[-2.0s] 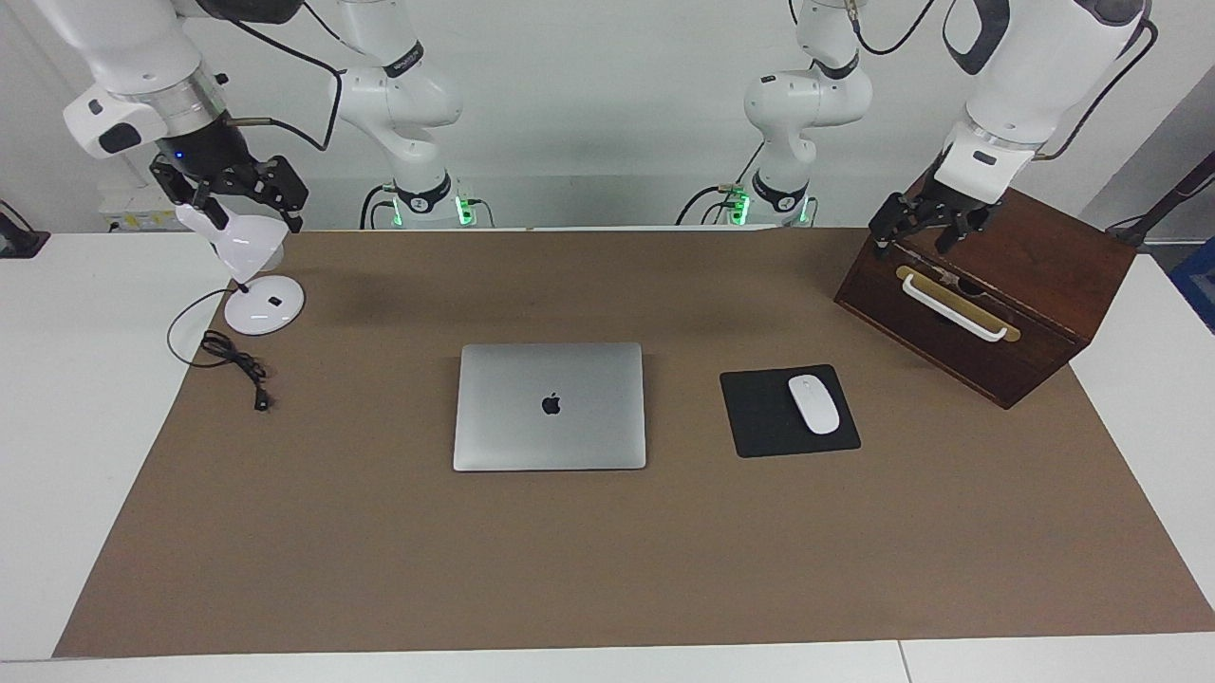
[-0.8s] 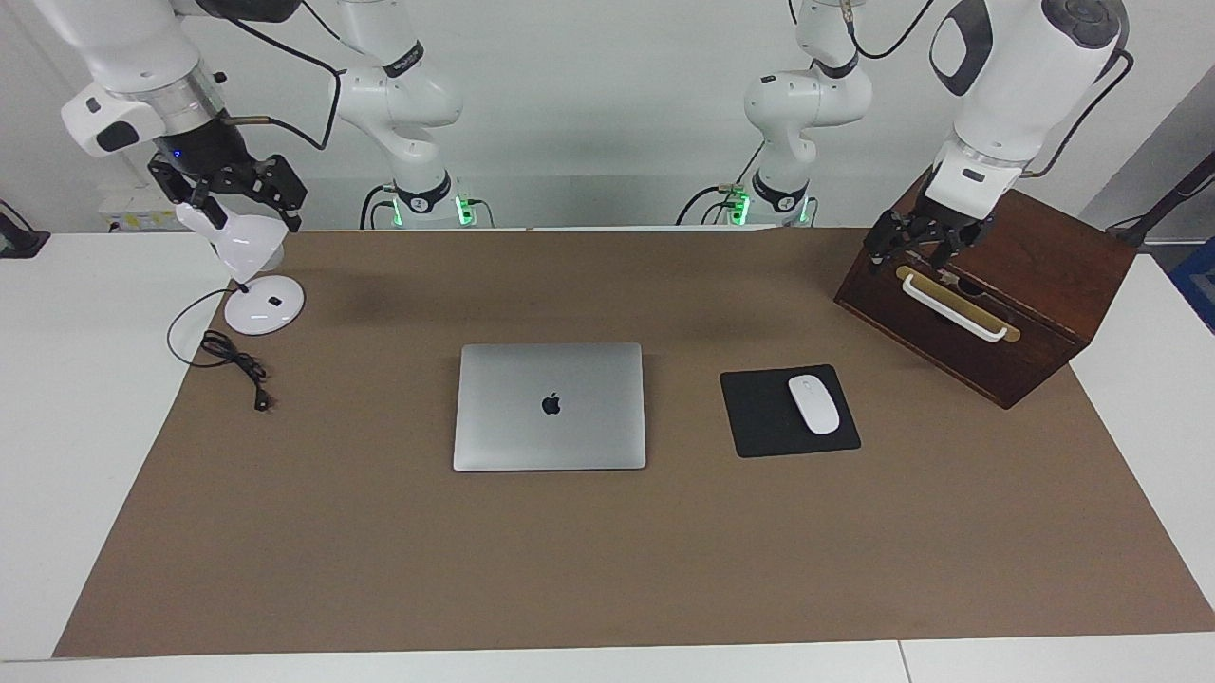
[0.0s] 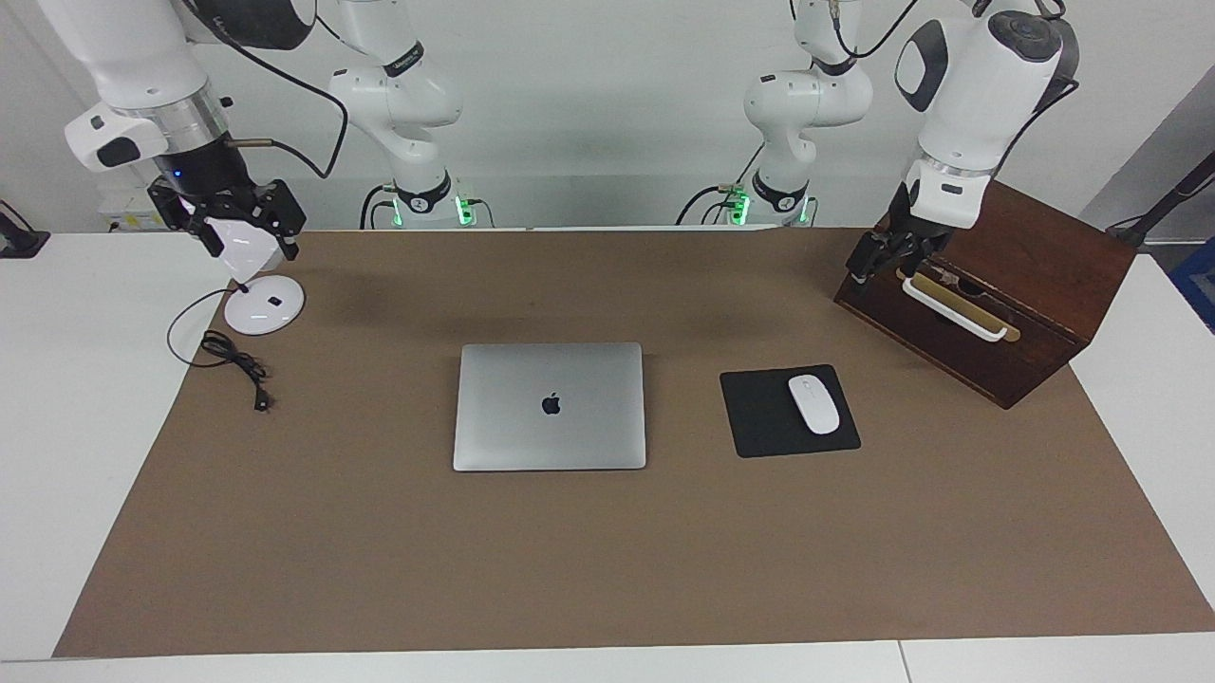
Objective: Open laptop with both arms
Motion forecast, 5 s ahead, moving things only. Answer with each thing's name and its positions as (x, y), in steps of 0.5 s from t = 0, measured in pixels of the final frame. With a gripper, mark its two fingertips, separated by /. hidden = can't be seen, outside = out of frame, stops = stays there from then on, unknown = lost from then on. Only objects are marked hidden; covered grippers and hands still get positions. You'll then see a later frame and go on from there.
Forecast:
robot's left gripper: (860, 290)/(906, 274) (851, 293)/(889, 269) (825, 288)/(833, 271) (800, 277)/(800, 276) (766, 297)/(766, 297) (721, 322)/(721, 322) (700, 333)/(700, 333) (671, 340)/(670, 340) (653, 343)/(652, 342) (641, 351)/(641, 351) (636, 361)/(636, 361)
robot's right gripper: (221, 253)/(290, 256) (272, 320)/(334, 319) (363, 347)/(412, 352) (484, 352)/(521, 361) (520, 342)/(543, 357) (554, 315)/(571, 334) (543, 307)/(560, 331) (521, 310)/(537, 337) (495, 323)/(519, 346) (497, 332)/(519, 349) (496, 338)/(514, 350)

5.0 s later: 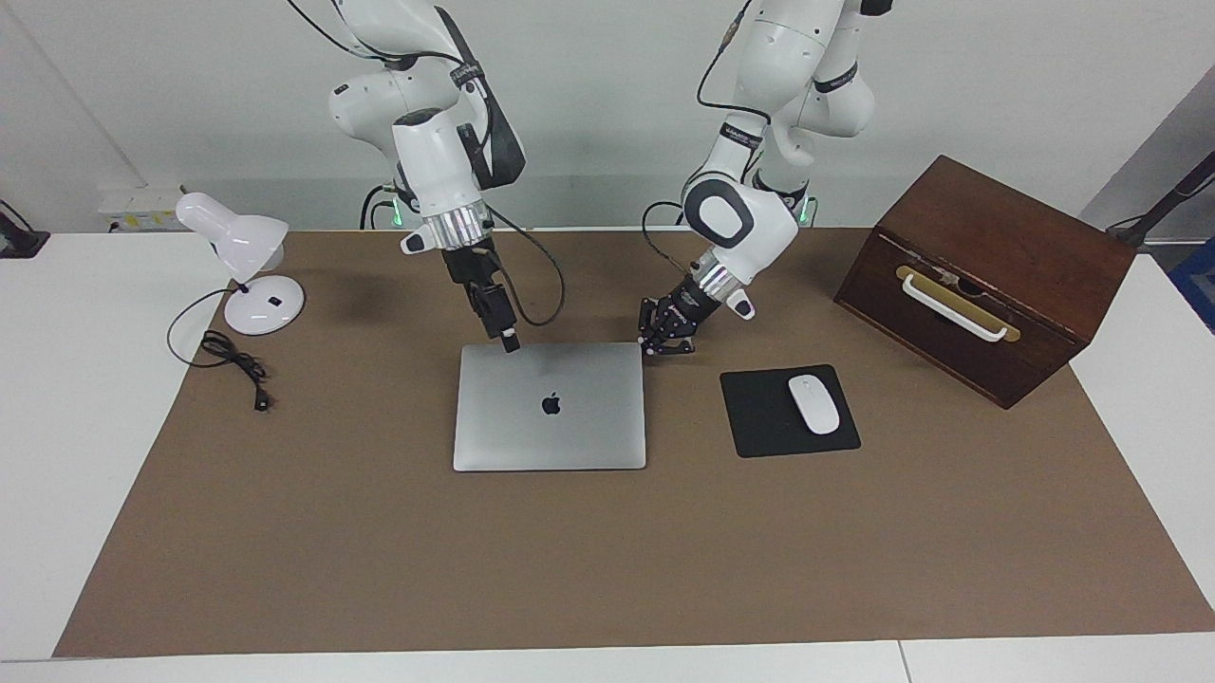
robot's right gripper: (497, 338)/(513, 350) (507, 335)/(521, 347) (528, 333)/(540, 341) (527, 332)/(535, 340) (527, 334)/(535, 344) (526, 339)/(535, 351) (525, 347)/(533, 359) (522, 353)/(529, 366) (522, 356)/(529, 368) (526, 360)/(533, 372) (530, 363)/(537, 374)

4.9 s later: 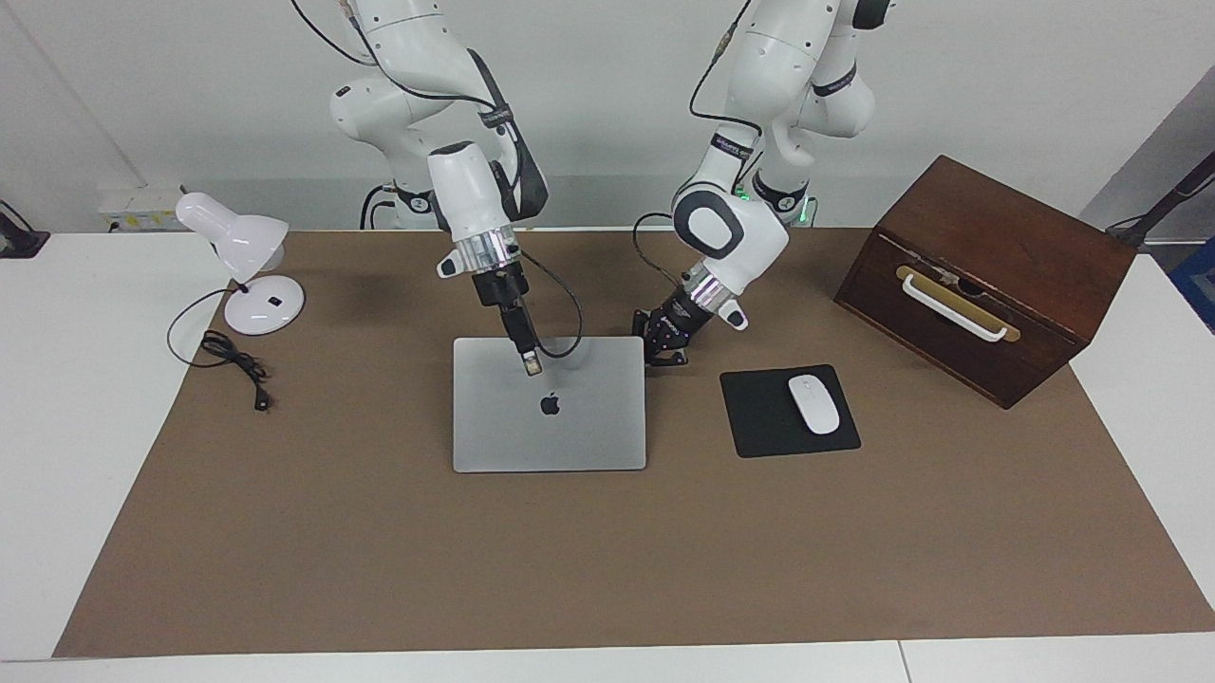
robot's right gripper: (529, 363)/(536, 374) (533, 365)/(540, 374) (539, 366)/(546, 376) (540, 369)/(547, 381) (531, 374)/(537, 387) (519, 385)/(527, 400) (511, 392)/(519, 409) (506, 399)/(514, 415) (494, 408)/(503, 426) (480, 415)/(488, 434) (479, 421)/(485, 440)

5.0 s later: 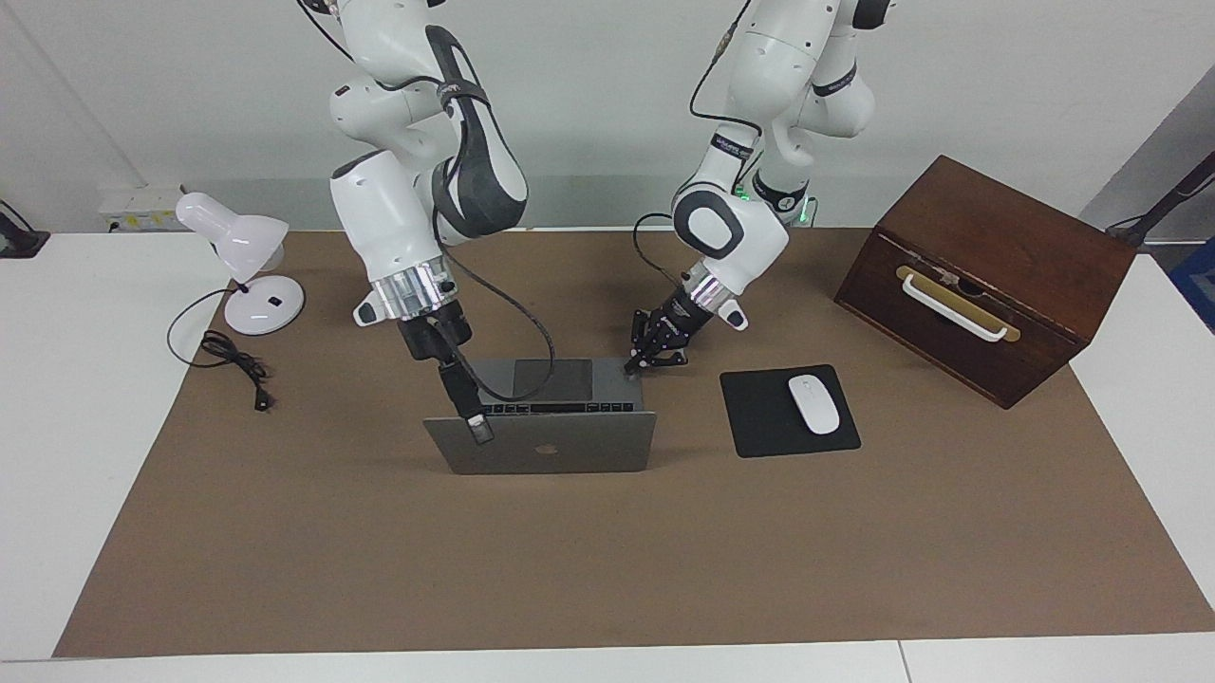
robot's left gripper: (629, 374)/(629, 374) (629, 374)/(629, 374) (629, 374)/(629, 374) (637, 381)/(636, 381) (673, 394)/(672, 394) (733, 413)/(732, 412) (757, 422)/(757, 422) (790, 430)/(790, 430) (851, 440)/(850, 440) (847, 426)/(847, 426) (848, 385)/(849, 385)
robot's right gripper: (479, 421)/(485, 440) (506, 396)/(509, 417) (493, 348)/(489, 367) (461, 334)/(464, 351) (403, 340)/(428, 352) (323, 322)/(370, 331) (273, 288)/(329, 297) (227, 272)/(291, 279) (231, 248)/(296, 254) (237, 235)/(301, 241) (234, 231)/(300, 236)

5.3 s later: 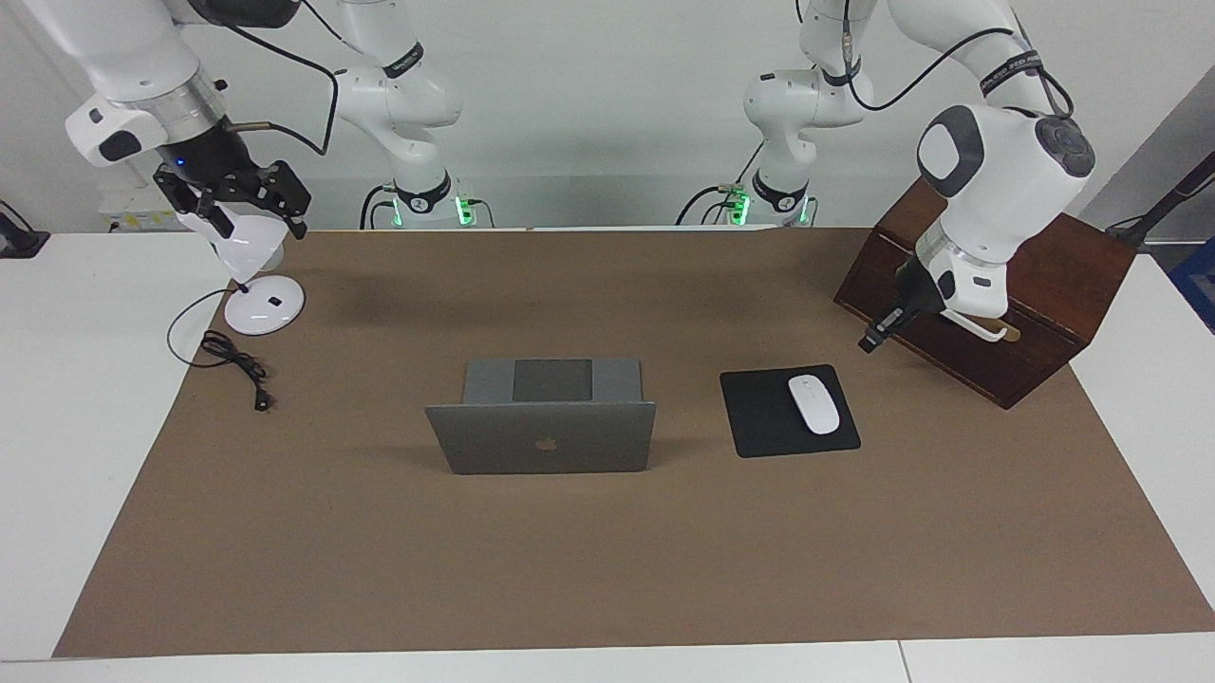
robot's left gripper: (867, 348)/(868, 347) (863, 292)/(863, 292) (870, 293)/(880, 285) (857, 303)/(894, 281) (868, 302)/(911, 287) (853, 293)/(898, 279) (863, 283)/(912, 270) (879, 265)/(933, 255) (883, 269)/(937, 259) (892, 268)/(948, 259) (892, 273)/(949, 265)

